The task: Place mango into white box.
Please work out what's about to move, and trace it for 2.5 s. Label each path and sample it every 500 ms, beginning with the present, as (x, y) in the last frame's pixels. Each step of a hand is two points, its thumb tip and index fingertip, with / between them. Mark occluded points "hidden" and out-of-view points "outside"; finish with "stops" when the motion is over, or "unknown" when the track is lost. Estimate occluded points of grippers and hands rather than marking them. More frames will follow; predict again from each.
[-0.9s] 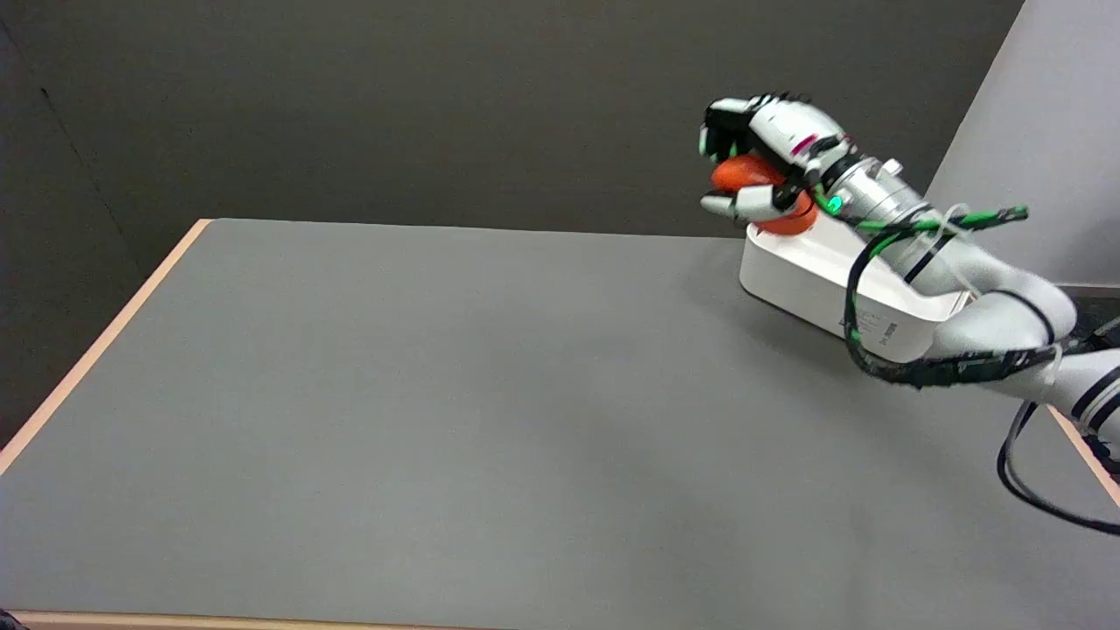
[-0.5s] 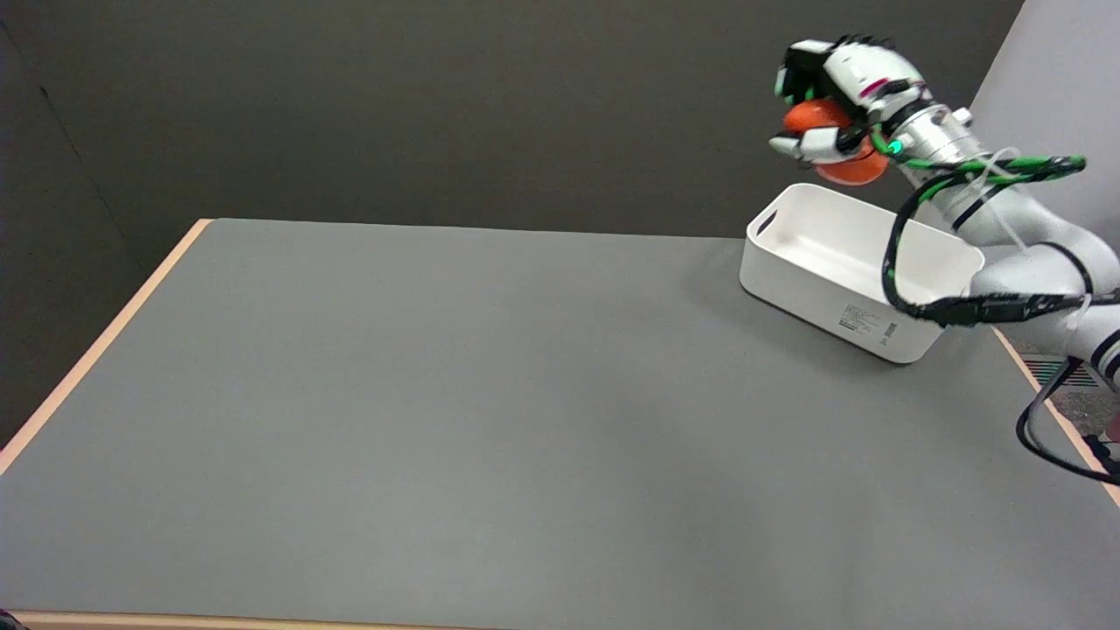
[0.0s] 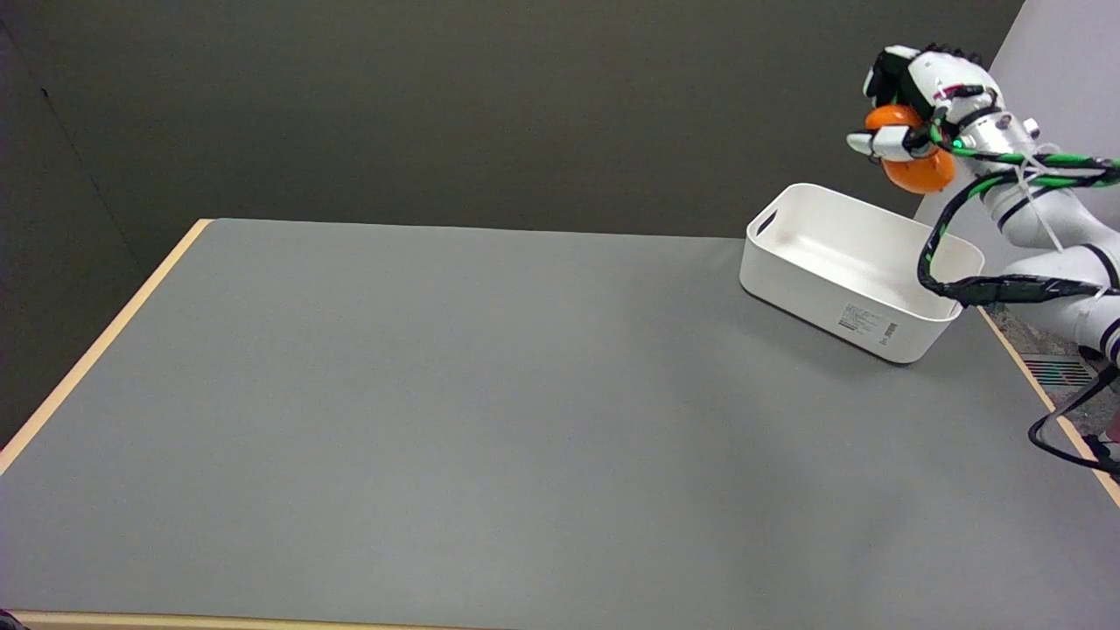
orange mango: (910, 149) (885, 221) (856, 265) hidden hidden hidden
white five-fingered robot hand: (851, 140)/(875, 103) (832, 209)/(854, 177) (814, 245)/(826, 196) (793, 234)/(788, 183) (771, 206)/(746, 174) (748, 179)/(703, 165)

